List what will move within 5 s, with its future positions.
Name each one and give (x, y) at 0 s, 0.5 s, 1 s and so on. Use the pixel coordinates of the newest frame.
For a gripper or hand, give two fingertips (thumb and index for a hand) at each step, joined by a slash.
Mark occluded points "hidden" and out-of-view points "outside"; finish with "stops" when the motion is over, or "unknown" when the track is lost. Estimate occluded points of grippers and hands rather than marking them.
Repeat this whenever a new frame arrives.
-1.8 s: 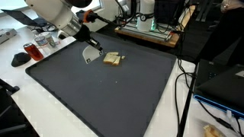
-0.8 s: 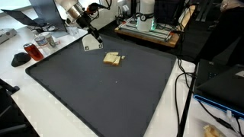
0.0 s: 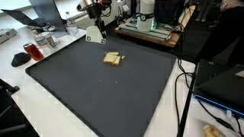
white dough scraper: (95, 35) (99, 28) (100, 28) (96, 27) (100, 19) (108, 24) (110, 33) (111, 41) (112, 47) (110, 51) (109, 53)
gripper: (105, 38)/(105, 38) (109, 33)/(110, 33) (110, 33)/(110, 33) (105, 33)/(105, 33) (107, 25)/(107, 26) (118, 29)/(117, 30) (119, 38)/(119, 38) (120, 44)/(120, 44) (120, 49)/(120, 49) (118, 53)/(118, 53) (117, 55)/(117, 55)

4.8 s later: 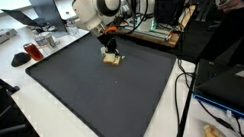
white VR controller: (226, 3) (226, 5) (226, 6) (221, 8) (214, 9) (215, 9) (224, 7) (228, 6) (229, 6) (216, 12) (204, 16)
human hand: (225, 2)/(223, 11) (225, 3)/(222, 12) (225, 5)/(220, 14) (221, 6)/(214, 16) (214, 7)/(208, 17) (215, 8)/(209, 18) (223, 6)/(218, 16) (228, 4)/(224, 13) (229, 4)/(225, 12) (217, 9)/(215, 18) (207, 13)/(206, 22)

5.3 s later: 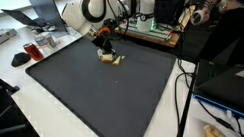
gripper: (115, 54)/(115, 54) (112, 54)/(112, 54) (112, 54)/(112, 54) (111, 54)/(111, 54) (110, 54)/(110, 54) (110, 55)/(110, 55) (114, 51)/(114, 51) (118, 49)/(118, 50) (119, 52)/(119, 53) (119, 52)/(119, 53) (117, 50)/(117, 51)

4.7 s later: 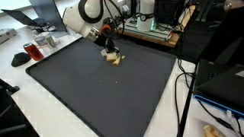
white dough scraper: (110, 53) (107, 49) (103, 45) (104, 44) (104, 42) (104, 40) (102, 35) (108, 37) (111, 43) (109, 45) (107, 44)
gripper: (118, 52)/(118, 52) (114, 49)/(114, 50) (112, 46)/(112, 46) (114, 47)/(114, 48) (112, 46)/(112, 46) (112, 45)/(112, 46) (109, 41)/(109, 41) (115, 41)/(115, 42) (116, 46)/(116, 47) (115, 48)/(115, 48) (114, 47)/(114, 47)

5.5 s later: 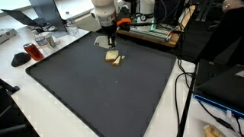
white dough scraper: (104, 42) (104, 43) (103, 43) (101, 44) (96, 44) (91, 44) (90, 41) (96, 38) (101, 37) (103, 34) (109, 29)
gripper: (113, 46)/(113, 46) (112, 44)/(112, 45) (112, 45)/(112, 46) (111, 47)/(111, 48) (104, 47)/(104, 47) (99, 48)/(99, 49) (99, 46)/(99, 46) (104, 43)/(104, 43) (110, 43)/(110, 43) (111, 39)/(111, 40) (118, 34)/(118, 34)

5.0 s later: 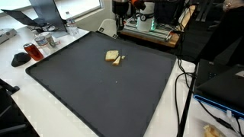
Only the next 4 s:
white dough scraper: (109, 29) (105, 36) (101, 42) (96, 47) (92, 51) (88, 51) (85, 46) (89, 39) (94, 33)
gripper: (118, 34)/(118, 34) (117, 38)/(117, 38) (110, 44)/(111, 45) (107, 50)/(107, 50) (102, 51)/(102, 51) (97, 50)/(98, 50) (95, 45)/(95, 45) (99, 38)/(99, 38) (106, 34)/(106, 34)

